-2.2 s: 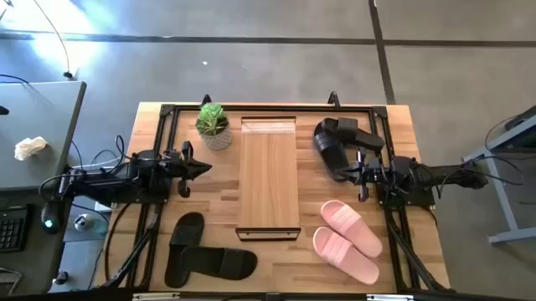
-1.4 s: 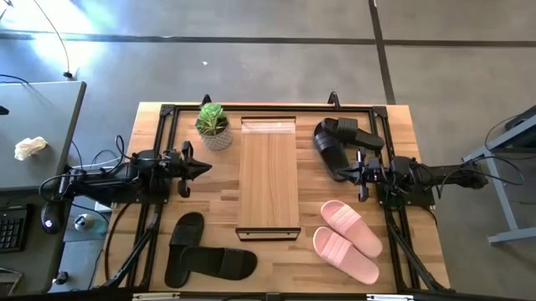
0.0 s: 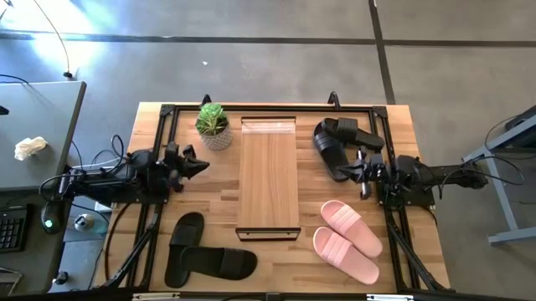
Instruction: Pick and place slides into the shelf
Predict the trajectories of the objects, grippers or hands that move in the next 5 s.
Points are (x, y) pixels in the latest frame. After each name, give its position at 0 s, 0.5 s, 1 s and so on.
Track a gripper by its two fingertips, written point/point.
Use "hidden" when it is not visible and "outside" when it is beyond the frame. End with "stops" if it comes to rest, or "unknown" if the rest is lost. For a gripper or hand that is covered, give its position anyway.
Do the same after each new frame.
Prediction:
robot's left gripper: (209, 164)/(209, 165) (204, 153)/(204, 153) stops
robot's right gripper: (338, 168)/(338, 168) (362, 129)/(362, 129) (383, 113)/(383, 115) (365, 138)/(367, 142) (337, 131)/(338, 133) (341, 113)/(343, 117) (353, 126)/(356, 129) (357, 130)/(361, 133) (349, 129)/(353, 132) (347, 127)/(350, 129) (346, 123)/(346, 123)

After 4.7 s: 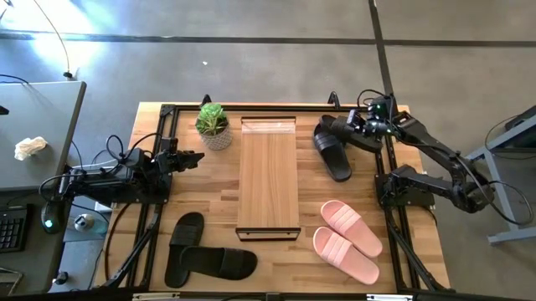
black slide with striped strap: (351, 134) (357, 139) (363, 148) (343, 159) (317, 164) (309, 168) (298, 171) (292, 172) (291, 173) (290, 171) (289, 158)
robot's left gripper: (204, 155)/(204, 155) (204, 155)/(204, 155) (204, 154)/(204, 154) (204, 154)/(204, 154) (204, 153)/(204, 153) (204, 152)/(204, 152) (204, 152)/(204, 152) (203, 146)/(203, 146) stops
robot's right gripper: (348, 127)/(348, 128) (343, 118)/(343, 118) (352, 149)/(352, 149) (329, 163)/(329, 163) (305, 173)/(305, 173) (300, 172)/(300, 172) (290, 179)/(290, 179) (287, 181)/(287, 181) (287, 180)/(287, 180) (287, 175)/(287, 175) (285, 160)/(285, 160)

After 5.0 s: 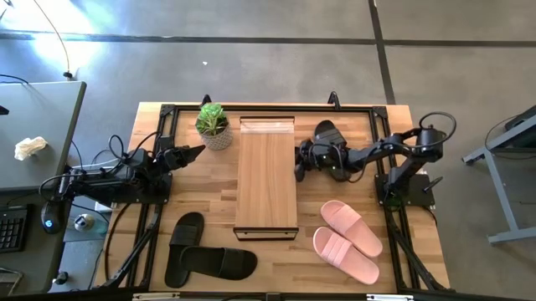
black slide with striped strap: (333, 150) (337, 149) (338, 148) (338, 148) (338, 148) (338, 148) (338, 148) (338, 148) (338, 148) (338, 148) (334, 138)
robot's right gripper: (284, 161)/(284, 161) (286, 155)/(286, 155) (283, 156)/(284, 154) (286, 155)/(288, 152) (301, 154)/(303, 150) (338, 150)/(344, 148) (334, 148)/(337, 151) (339, 139)/(341, 144) (342, 140)/(344, 145) (337, 137)/(339, 142) (334, 130)/(334, 130)

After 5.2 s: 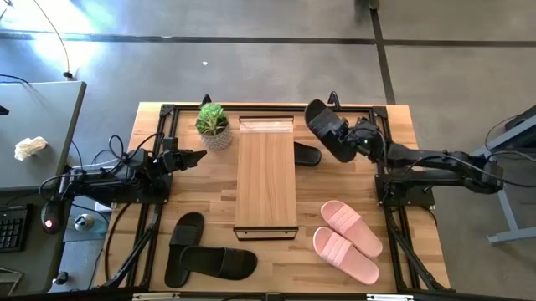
black slide with striped strap: (331, 130) (356, 150) (351, 176) (318, 182) (301, 181) (297, 176) (296, 174) (298, 175) stops
robot's right gripper: (329, 125)/(329, 125) (346, 140)/(346, 140) (336, 173)/(336, 173) (309, 176)/(309, 176) (292, 173)/(292, 173) (289, 168)/(289, 168) (287, 167)/(289, 168) (287, 168)/(290, 170) (297, 164)/(301, 165) (314, 172)/(318, 172) (334, 188)/(334, 188)

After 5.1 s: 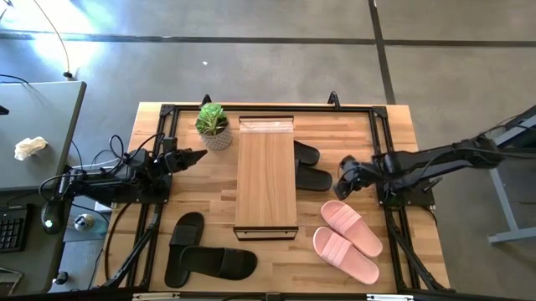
black slide with striped strap: (301, 176) (300, 176) (293, 172) (288, 169) (286, 169) (286, 169) (285, 169) (282, 169) stops
robot's right gripper: (336, 187)/(337, 187) (329, 190)/(329, 190) (320, 181)/(320, 181) (316, 174)/(316, 174) (316, 175)/(316, 175) (329, 165)/(329, 165) (321, 163)/(321, 163) (313, 163)/(313, 163) (308, 164)/(308, 164) (321, 148)/(321, 148) (314, 148)/(314, 148)

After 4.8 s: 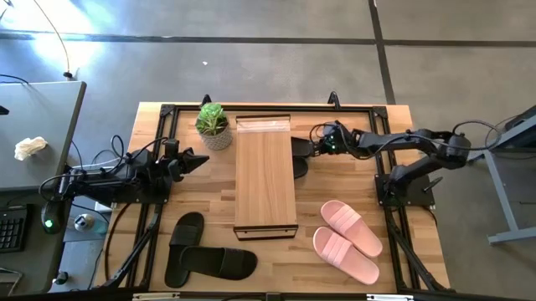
black slide with striped strap: (283, 146) (279, 147) (273, 146) stops
robot's right gripper: (316, 145)/(316, 145) (309, 148)/(309, 148) (302, 147)/(302, 147) (306, 146)/(306, 146) (315, 162)/(315, 162) (305, 168)/(305, 168) (316, 171)/(316, 171) (332, 196)/(332, 196) (348, 220)/(348, 220) (362, 222)/(362, 222) (362, 230)/(362, 230)

